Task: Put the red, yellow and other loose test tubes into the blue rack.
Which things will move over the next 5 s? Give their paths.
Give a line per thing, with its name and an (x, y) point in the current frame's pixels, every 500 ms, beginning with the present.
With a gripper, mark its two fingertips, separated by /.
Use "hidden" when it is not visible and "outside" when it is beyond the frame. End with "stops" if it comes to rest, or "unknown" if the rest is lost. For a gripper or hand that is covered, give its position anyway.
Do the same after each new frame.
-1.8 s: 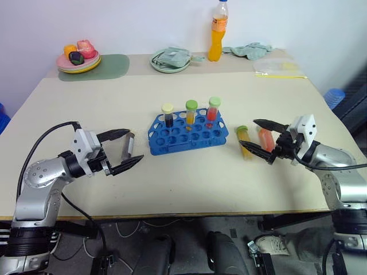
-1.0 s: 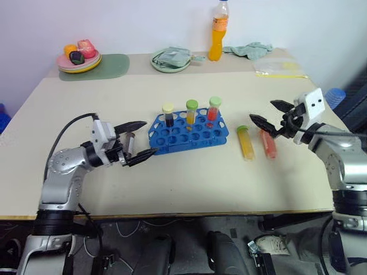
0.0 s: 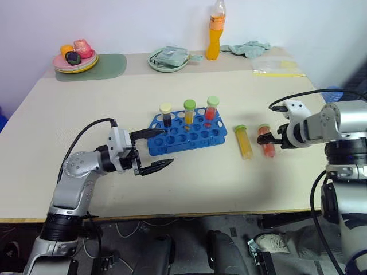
red test tube with pale green cap: (268, 142) (270, 133) (262, 111) (235, 98) (214, 115) (214, 115) (216, 115) (216, 115) (215, 116) stops
left gripper: (166, 131)/(174, 159) (162, 131)/(172, 159) (156, 130)/(168, 157) (151, 127)/(163, 154) (150, 125)/(161, 154) (150, 125)/(161, 154) (150, 124)/(161, 152) stops
right gripper: (264, 136)/(257, 141) (267, 130)/(262, 136) (262, 112)/(254, 116) (240, 101)/(225, 102) (220, 114)/(207, 117) (219, 114)/(207, 117) (221, 115)/(208, 117) (221, 115)/(209, 116) (219, 117)/(207, 118) stops

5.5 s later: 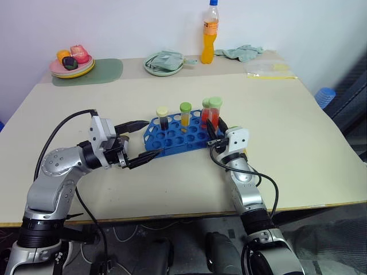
red test tube with pale green cap: (214, 116) (240, 117) (265, 126) (273, 150) (278, 158) (282, 157) (273, 127) (242, 104) (217, 114) (216, 117) (216, 117)
left gripper: (150, 122)/(163, 149) (151, 125)/(164, 152) (154, 128)/(165, 155) (160, 125)/(171, 154) (163, 127)/(175, 156) (160, 134)/(172, 163) (157, 134)/(169, 162) (155, 128)/(166, 155) (154, 128)/(164, 155) stops
right gripper: (219, 117)/(207, 119) (245, 117)/(233, 120) (269, 129)/(258, 131) (273, 152)/(266, 155) (276, 161)/(271, 165) (281, 158)/(277, 165) (275, 131)/(265, 134) (246, 111)/(231, 109) (221, 118)/(208, 119) (220, 121)/(208, 122) (221, 121)/(208, 123)

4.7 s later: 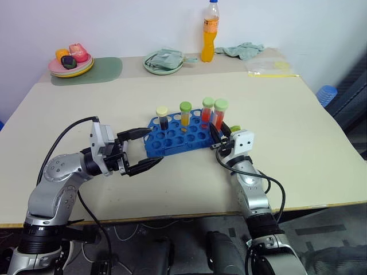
red test tube with pale green cap: (217, 117) (215, 117) (215, 119) (213, 127) stops
yellow test tube with green cap: (239, 142) (239, 142) (239, 142) (239, 142) (240, 142) (241, 143) (240, 142) (240, 142) (241, 134) (249, 93) (207, 89)
left gripper: (153, 129)/(163, 157) (153, 129)/(163, 157) (153, 129)/(164, 157) (153, 129)/(165, 157) (155, 131)/(166, 158) (156, 134)/(168, 160) (158, 135)/(170, 163) (157, 136)/(170, 163) (157, 135)/(170, 162) (157, 131)/(171, 158) (154, 129)/(166, 156)
right gripper: (222, 121)/(210, 123) (220, 121)/(206, 123) (220, 121)/(206, 123) (221, 119)/(198, 128) (228, 125)/(211, 133) (235, 135)/(226, 141) (237, 142)/(232, 146) (238, 146)/(233, 150) (242, 136)/(237, 143) (253, 103)/(237, 103) (212, 98)/(194, 102)

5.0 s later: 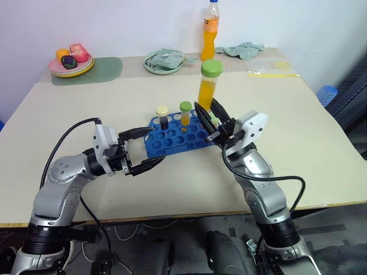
yellow test tube with green cap: (207, 89) (181, 116) (184, 118) (186, 119) (189, 121) (191, 129) (192, 131) stops
dark test tube with cream cap: (122, 150) (122, 150) (122, 150) (122, 150) (122, 150) (122, 150) (123, 149) (123, 149) (124, 149) (115, 134) (105, 116)
left gripper: (154, 129)/(166, 156) (143, 134)/(157, 160) (143, 133)/(156, 160) (143, 132)/(156, 159) (143, 132)/(157, 159) (143, 131)/(157, 158) (138, 134)/(147, 156) (128, 141)/(131, 152) (119, 147)/(115, 149) (117, 135)/(114, 138) (110, 120)/(108, 124)
right gripper: (212, 98)/(194, 102) (187, 120)/(174, 127) (190, 122)/(177, 127) (192, 124)/(180, 128) (195, 126)/(183, 129) (197, 125)/(178, 136) (200, 125)/(183, 143) (202, 126)/(191, 153) (204, 127)/(200, 163) (206, 129)/(201, 164) (208, 132)/(202, 164)

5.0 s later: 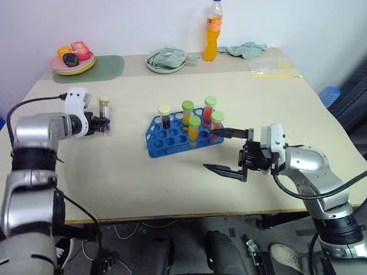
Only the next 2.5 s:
dark test tube with cream cap: (105, 116) (137, 115) (173, 129) (174, 132) (175, 137) (175, 137)
left gripper: (110, 120)/(108, 124) (139, 119)/(141, 125) (169, 129)/(177, 136) (169, 130)/(181, 139) (160, 129)/(179, 148) (135, 136)/(149, 160)
right gripper: (208, 132)/(202, 164) (213, 129)/(205, 160) (218, 123)/(208, 153) (221, 121)/(211, 150) (227, 125)/(217, 153) (240, 132)/(230, 159)

